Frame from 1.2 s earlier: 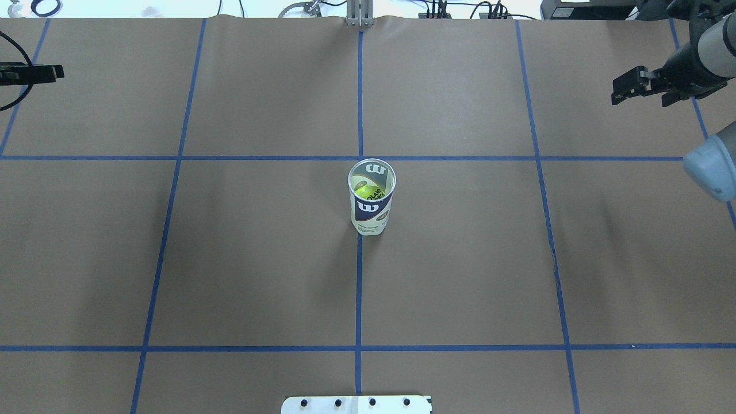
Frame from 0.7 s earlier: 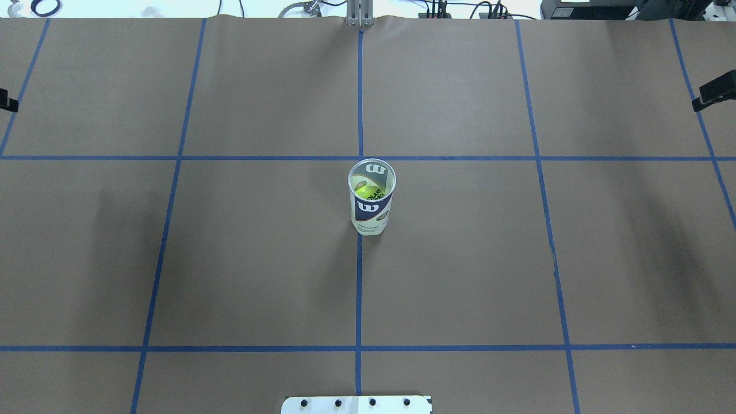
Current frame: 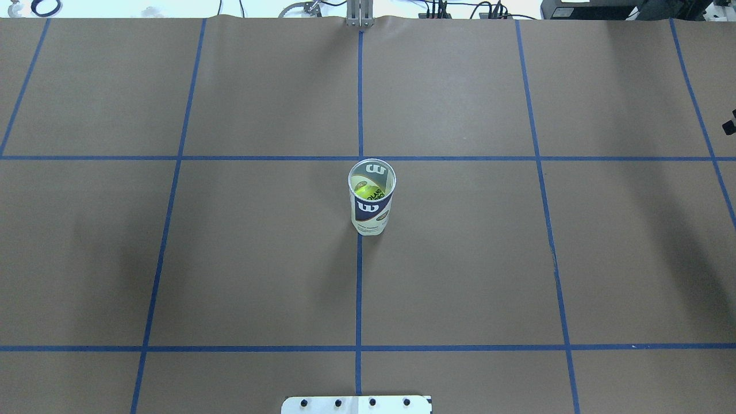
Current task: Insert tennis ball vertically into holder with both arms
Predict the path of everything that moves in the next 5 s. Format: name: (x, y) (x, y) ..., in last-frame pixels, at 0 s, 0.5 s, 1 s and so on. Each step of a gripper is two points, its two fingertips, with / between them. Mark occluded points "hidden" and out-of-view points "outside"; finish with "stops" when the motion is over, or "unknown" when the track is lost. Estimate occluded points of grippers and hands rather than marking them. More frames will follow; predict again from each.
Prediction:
robot's right gripper: (727, 129)/outside (726, 130)/outside (728, 131)/outside (732, 133)/outside (730, 130)/outside (729, 128)/outside (729, 128)/outside (729, 128)/outside outside stops

